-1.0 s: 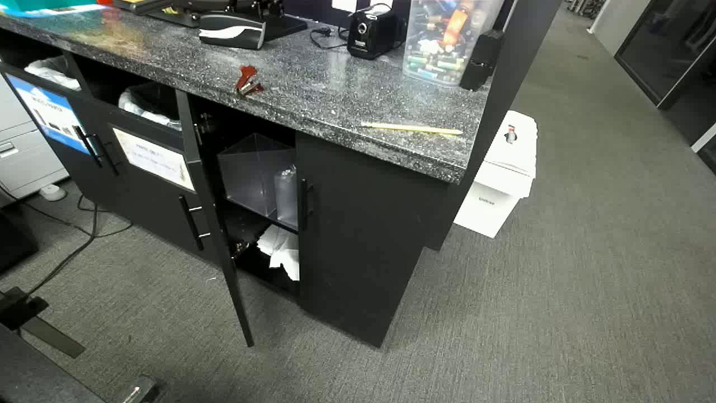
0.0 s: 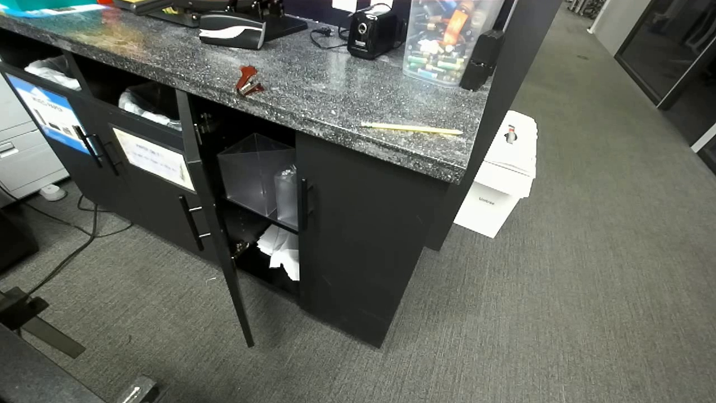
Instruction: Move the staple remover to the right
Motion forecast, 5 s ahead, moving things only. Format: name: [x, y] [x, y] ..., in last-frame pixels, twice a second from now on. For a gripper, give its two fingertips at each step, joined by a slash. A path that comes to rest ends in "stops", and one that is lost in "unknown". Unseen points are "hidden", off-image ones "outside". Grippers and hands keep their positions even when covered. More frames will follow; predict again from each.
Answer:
red staple remover: [248, 81] [248, 81] [248, 81] [248, 81] [248, 81] [247, 75] [247, 69] [265, 55] [300, 49] [325, 67] [332, 87]
black robot gripper: outside outside outside [221, 21]/[253, 40] [230, 64]/[256, 82] [235, 67]/[255, 80] [240, 69]/[254, 79] [262, 58]/[274, 67] [299, 53]/[311, 62] [325, 72]/[335, 82] [334, 92]/[341, 102]

